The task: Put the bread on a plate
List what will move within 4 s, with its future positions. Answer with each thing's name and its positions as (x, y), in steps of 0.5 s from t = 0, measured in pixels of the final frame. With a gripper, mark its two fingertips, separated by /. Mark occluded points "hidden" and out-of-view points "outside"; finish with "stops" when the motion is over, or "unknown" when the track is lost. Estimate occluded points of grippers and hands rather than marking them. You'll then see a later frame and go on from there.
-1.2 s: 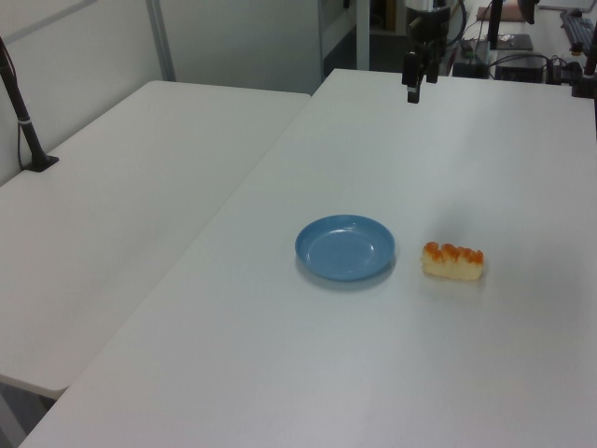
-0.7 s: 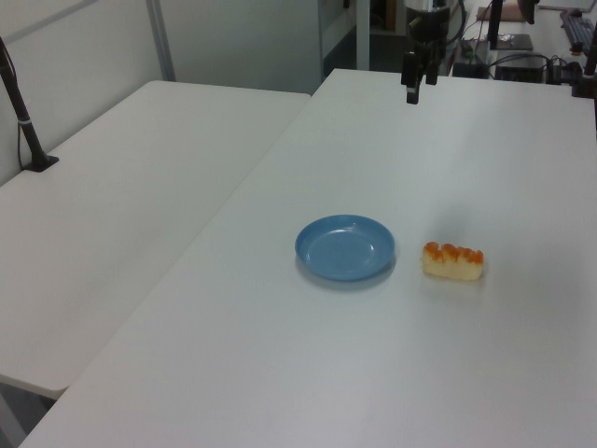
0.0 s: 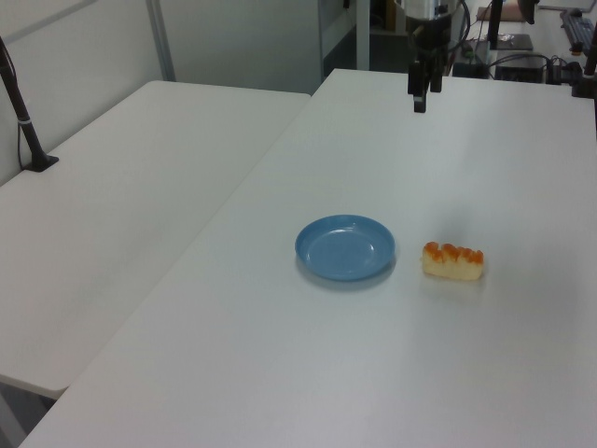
orange-topped bread roll: (452, 261) (452, 261) (452, 261) (451, 260) (416, 228) (360, 215) (337, 234) (334, 241) (334, 241)
gripper: (436, 94)/(421, 113) (439, 157)/(431, 181) (453, 219)/(448, 247) (461, 248)/(457, 276) (426, 240)/(423, 249) (362, 215)/(357, 224) (349, 237)/(337, 254) (349, 196)/(330, 219) (411, 105)/(393, 126)

